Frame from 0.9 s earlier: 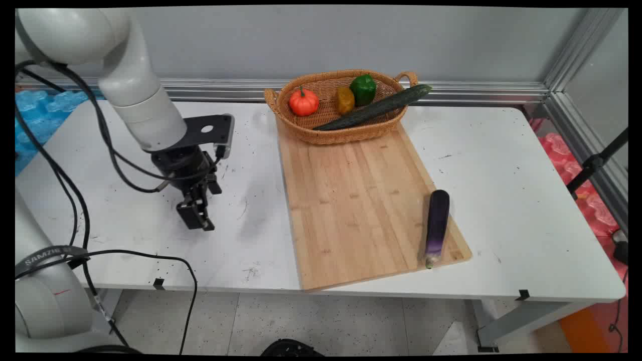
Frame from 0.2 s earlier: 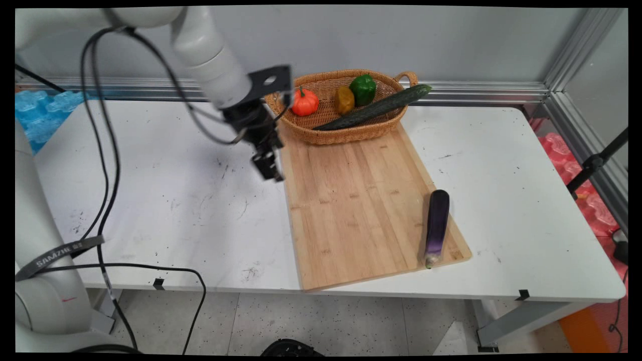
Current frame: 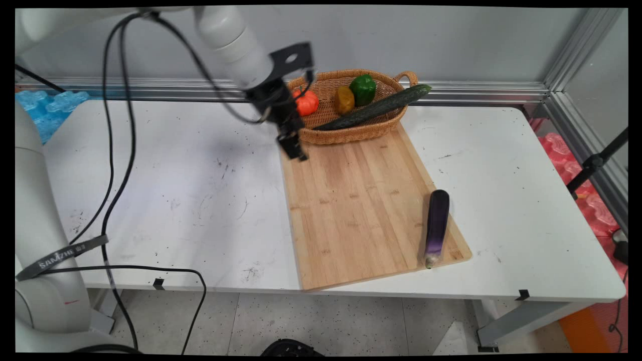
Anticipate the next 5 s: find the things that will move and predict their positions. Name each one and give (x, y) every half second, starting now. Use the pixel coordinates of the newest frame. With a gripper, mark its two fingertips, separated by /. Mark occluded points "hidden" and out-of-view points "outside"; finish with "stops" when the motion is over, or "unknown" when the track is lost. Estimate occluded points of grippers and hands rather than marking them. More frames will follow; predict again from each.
green cucumber: (374, 109) (374, 109) (374, 109) (374, 109) (374, 109) (374, 109) (374, 109) (373, 109) (392, 98) (411, 87) (418, 105)
robot gripper: (303, 158)/(300, 126) (338, 121)/(333, 96) (366, 108)/(359, 85) (375, 108)/(365, 87) (378, 112)/(368, 92) (379, 113)/(371, 96) (381, 113)/(374, 100) (382, 113)/(377, 104) (401, 103)/(396, 93) (420, 93)/(415, 82) (429, 110)/(424, 98)

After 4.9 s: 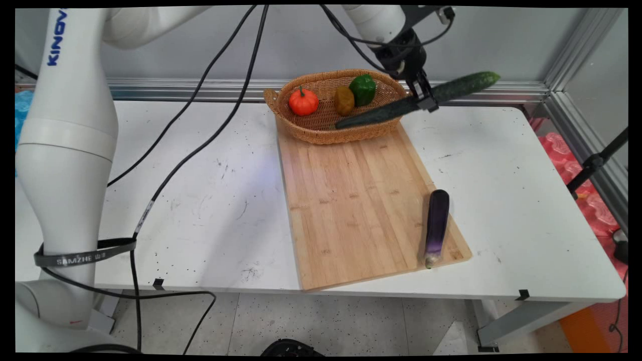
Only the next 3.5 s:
green cucumber: (420, 101) (405, 129) (392, 156) (381, 178) (375, 194) (372, 204) (372, 207) (372, 210)
robot gripper: (430, 106)/(425, 94) (418, 134)/(414, 121) (405, 162)/(401, 147) (396, 184)/(391, 169) (391, 198)/(386, 184) (390, 208)/(384, 192) (393, 214)/(384, 191) (395, 218)/(383, 191)

